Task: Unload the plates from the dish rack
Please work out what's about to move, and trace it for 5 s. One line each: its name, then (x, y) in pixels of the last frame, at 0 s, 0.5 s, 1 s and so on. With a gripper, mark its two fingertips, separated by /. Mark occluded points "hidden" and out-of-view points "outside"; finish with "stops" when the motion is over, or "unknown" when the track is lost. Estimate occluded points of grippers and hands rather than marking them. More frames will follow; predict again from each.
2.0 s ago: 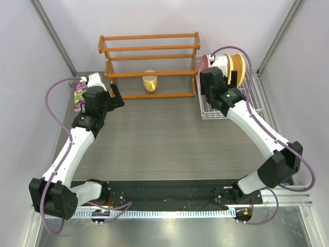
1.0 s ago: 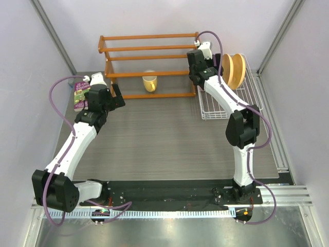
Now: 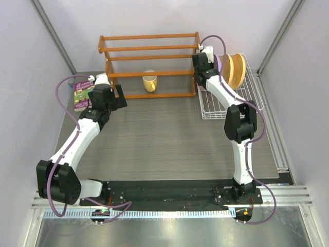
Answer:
pink plate: (205, 73) (207, 70) (209, 72) (204, 72) (183, 104) (170, 106) (165, 111) (153, 124) (150, 131) stops
robot's left gripper: (105, 104)/(123, 99) (104, 104)/(122, 100) (104, 104)/(122, 100) (119, 107)/(135, 103) (135, 110)/(147, 106) (146, 110)/(154, 108) (148, 111)/(148, 111) (134, 125)/(134, 125) (128, 134)/(136, 132) (123, 133)/(137, 130) (122, 130)/(137, 127)
robot's right gripper: (209, 74)/(211, 74) (213, 72)/(214, 72) (222, 70)/(223, 70) (221, 73)/(222, 73) (202, 106)/(203, 106) (189, 108)/(190, 108) (181, 107)/(193, 109) (207, 93)/(225, 97) (220, 83)/(235, 86) (219, 74)/(226, 74) (223, 72)/(223, 72)

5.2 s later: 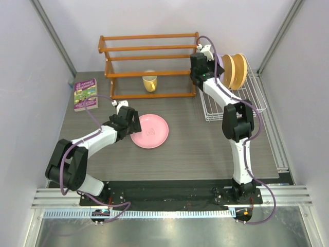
purple plate: (217, 72) (219, 71) (209, 73) (187, 97) (172, 113) (164, 118) (152, 122) (149, 127) (149, 131) stops
robot's left gripper: (121, 130)/(137, 127) (120, 127)/(137, 124) (123, 122)/(140, 118) (137, 117)/(152, 114) (151, 117)/(155, 117) (147, 119)/(147, 119) (133, 124)/(134, 124) (131, 131)/(134, 130) (125, 129)/(141, 125) (127, 121)/(143, 117) (128, 121)/(144, 119)
robot's right gripper: (222, 70)/(222, 70) (223, 72)/(223, 72) (229, 65)/(229, 65) (206, 103)/(206, 103) (191, 112)/(191, 112) (185, 111)/(198, 112) (190, 109)/(205, 110) (197, 107)/(212, 108) (223, 96)/(238, 99) (223, 74)/(235, 76) (227, 72)/(236, 72)

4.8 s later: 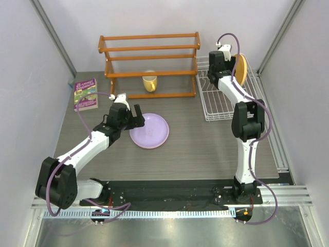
orange plate: hidden hidden hidden (231, 68) (226, 57) (199, 87) (181, 102) (174, 105) (165, 114) (155, 122) (151, 127)
robot's left gripper: (127, 122)/(144, 119) (128, 121)/(144, 119) (128, 121)/(144, 119) (128, 121)/(144, 118) (131, 120)/(147, 118) (140, 113)/(154, 112) (145, 115)/(160, 115) (155, 114)/(158, 114) (149, 118)/(149, 118) (137, 127)/(138, 127) (134, 129)/(137, 129)
robot's right gripper: (225, 71)/(235, 71) (233, 72)/(235, 72) (237, 73)/(237, 73) (242, 68)/(242, 68) (243, 65)/(243, 65) (217, 95)/(217, 95) (200, 109)/(200, 109) (192, 111)/(192, 111) (190, 112)/(196, 114) (194, 111)/(200, 112) (199, 109)/(208, 110)

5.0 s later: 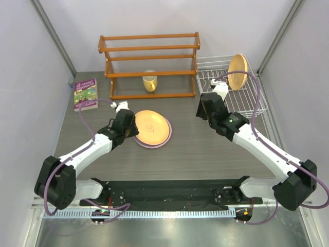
orange plate: (238, 72) (238, 72) hidden hidden hidden (241, 63) (230, 56) (199, 98) (178, 112) (174, 112) (162, 120)
robot's left gripper: (133, 130)/(137, 129) (126, 128)/(143, 125) (129, 119)/(146, 117) (132, 119)/(148, 118) (133, 118)/(150, 117) (134, 117)/(150, 116) (137, 115)/(153, 114) (143, 114)/(157, 113) (150, 114)/(163, 115) (156, 115)/(157, 115) (144, 124)/(144, 124)
robot's right gripper: (201, 108)/(211, 109) (238, 85)/(250, 89) (239, 68)/(249, 70) (243, 69)/(253, 69) (248, 71)/(248, 71) (253, 63)/(253, 63) (251, 63)/(251, 63) (217, 101)/(218, 101) (197, 114)/(197, 114) (193, 115)/(193, 115) (189, 112)/(199, 114)

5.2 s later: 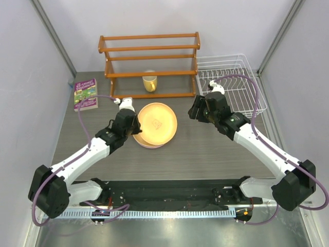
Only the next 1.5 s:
orange plate: (157, 123) (151, 127) (152, 130) (152, 130)
robot's left gripper: (139, 124)/(139, 124) (133, 126)/(136, 126) (125, 127)/(143, 124) (121, 116)/(140, 115)
robot's right gripper: (189, 112)/(200, 114) (189, 113)/(199, 115) (191, 113)/(205, 115) (214, 113)/(234, 116)

